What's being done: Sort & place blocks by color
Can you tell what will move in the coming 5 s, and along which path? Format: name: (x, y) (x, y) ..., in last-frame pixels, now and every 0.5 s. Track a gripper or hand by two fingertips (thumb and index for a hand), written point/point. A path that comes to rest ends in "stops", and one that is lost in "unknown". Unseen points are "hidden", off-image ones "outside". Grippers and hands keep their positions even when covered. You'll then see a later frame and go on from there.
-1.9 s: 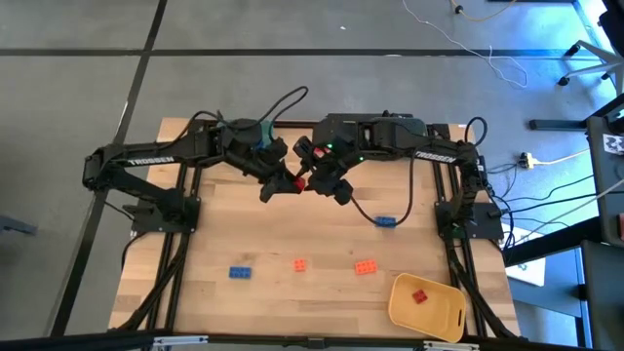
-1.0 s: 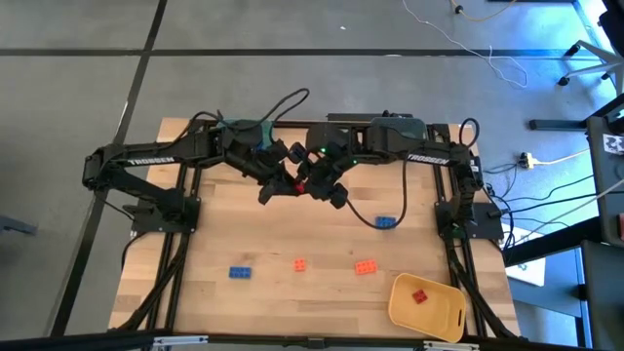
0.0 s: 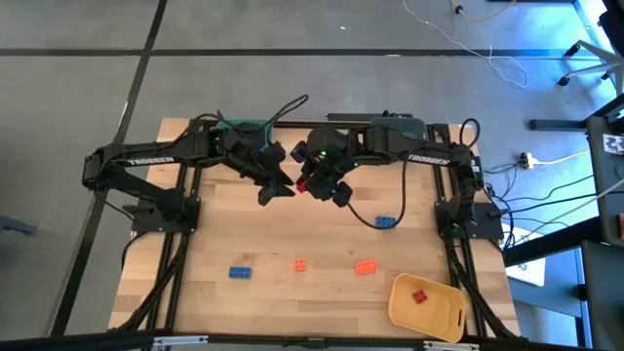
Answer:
small red block: (302, 186) (336, 196) (370, 206) (386, 213) hidden hidden hidden hidden hidden (408, 296) (408, 296)
robot's left gripper: (294, 185)/(295, 194) (281, 180)/(285, 190) (283, 178)/(285, 191) (284, 178)/(284, 191) (284, 178)/(285, 191) (288, 177)/(288, 190) (288, 176)/(289, 189) (290, 175)/(290, 188) (290, 175)/(290, 188) (290, 171)/(291, 184) (307, 155)/(309, 168)
robot's right gripper: (303, 189)/(298, 183) (332, 183)/(328, 177) (369, 212)/(367, 206) (393, 231)/(393, 225) (421, 272)/(424, 267) (410, 296)/(413, 292) (408, 295)/(412, 289) (416, 303)/(420, 296) (420, 315)/(422, 312) (412, 253)/(412, 252) (408, 203)/(408, 203)

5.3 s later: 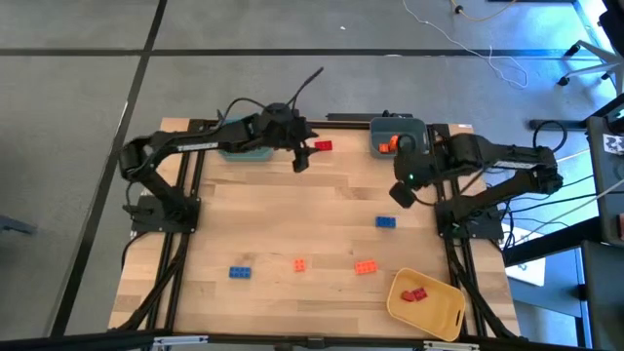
hand on the left: outside (283, 347)/(276, 337) (283, 342)/(276, 331) (290, 333)/(283, 322) (296, 329)/(288, 318) (296, 327)/(289, 316) (296, 323)/(288, 313) (300, 329)/(293, 319) stops
robot's left gripper: (319, 137)/(321, 149) (318, 140)/(320, 151) (316, 138)/(319, 149) (322, 118)/(327, 127) (322, 135)/(323, 146) (318, 135)/(320, 145) (318, 133)/(319, 140) (324, 140)/(324, 147) stops
robot's right gripper: (404, 179)/(404, 178) (394, 160)/(394, 159) (391, 153)/(392, 151) stops

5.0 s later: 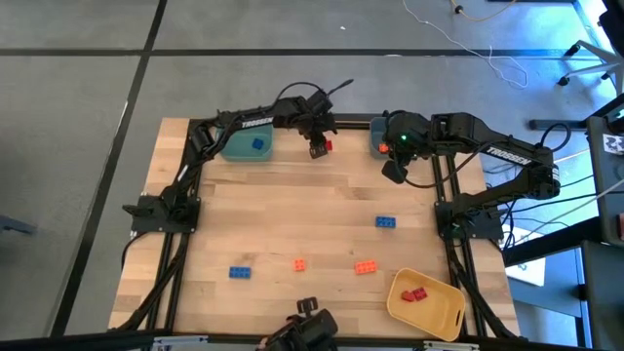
hand on the left: (297, 331)/(291, 321) (296, 331)/(290, 321) (294, 323)/(287, 311) (295, 322)/(289, 309) (294, 321)/(286, 309) (292, 321)/(284, 309) (297, 327)/(291, 316) (307, 328)/(299, 316) (296, 316)/(287, 304) stops
robot's left gripper: (324, 138)/(325, 144) (324, 138)/(327, 146) (318, 133)/(320, 147) (320, 135)/(322, 148) (321, 137)/(322, 151) (315, 139)/(315, 152) (322, 133)/(326, 146) (327, 138)/(330, 152) (310, 136)/(311, 149) (319, 139)/(319, 151) (318, 136)/(320, 149)
robot's right gripper: (387, 153)/(390, 148) (387, 153)/(390, 148) (387, 153)/(390, 148) (384, 150)/(386, 145) (375, 147)/(376, 142) stops

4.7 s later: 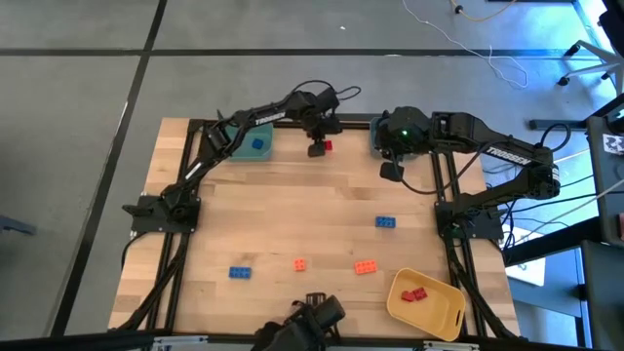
hand on the left: (303, 319)/(295, 308) (294, 315)/(288, 304) (293, 314)/(285, 303) (290, 312)/(283, 302) (287, 310)/(280, 300) (286, 309)/(279, 298) stops
robot's left gripper: (324, 139)/(324, 152) (319, 136)/(320, 148) (317, 138)/(319, 150) (308, 139)/(310, 151) (303, 136)/(305, 147) stops
robot's right gripper: (375, 149)/(377, 143) (375, 149)/(377, 143) (364, 144)/(366, 139) (341, 146)/(342, 141) (336, 146)/(337, 142) (330, 150)/(331, 146) (334, 147)/(336, 143) (337, 146)/(339, 142) (328, 146)/(329, 142) (320, 142)/(321, 139) (329, 142)/(329, 139)

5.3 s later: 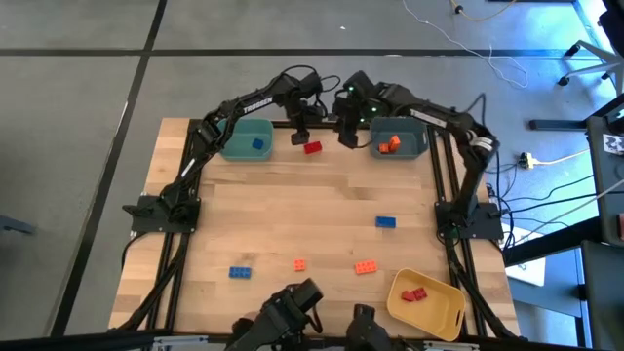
robot's left gripper: (306, 132)/(307, 144) (310, 135)/(313, 146) (311, 138)/(314, 149) (307, 140)/(310, 151) (296, 127)/(300, 138) stops
robot's right gripper: (334, 131)/(335, 127) (344, 115)/(346, 111) (345, 113)/(347, 109) (345, 118)/(348, 114) (332, 140)/(333, 137) (326, 145)/(328, 142) (324, 148)/(325, 145) (319, 144)/(320, 141) (324, 135)/(325, 131) (321, 135)/(322, 131) (318, 140)/(318, 138)

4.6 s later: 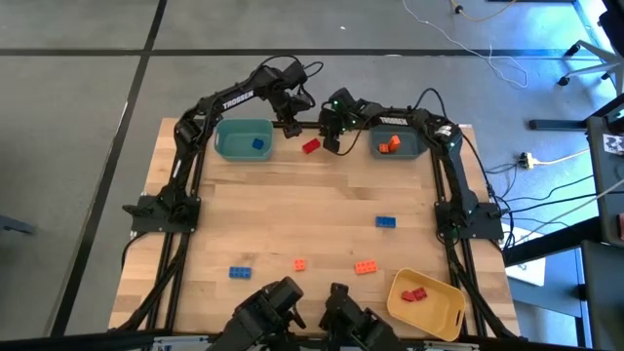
long red block: (311, 146) (308, 149) (303, 155) (303, 155) (303, 155) (303, 155) (303, 155) (303, 155) (302, 155) (298, 153) (296, 138)
robot's left gripper: (294, 124)/(298, 135) (294, 124)/(298, 135) (290, 127)/(295, 137) (289, 139)/(297, 148) (298, 145)/(306, 156) (301, 151)/(309, 160) (301, 154)/(308, 164) (301, 153)/(307, 164) (302, 155)/(305, 161) (295, 159)/(299, 164) (296, 138)/(300, 143)
robot's right gripper: (319, 135)/(320, 131) (315, 142)/(316, 140) (317, 136)/(318, 136) (327, 112)/(328, 111) (337, 94)/(337, 93) (339, 95)/(339, 94) (340, 95)/(340, 94) (340, 95)/(340, 95) (340, 95)/(340, 95) (341, 94)/(341, 93) (337, 90)/(337, 89)

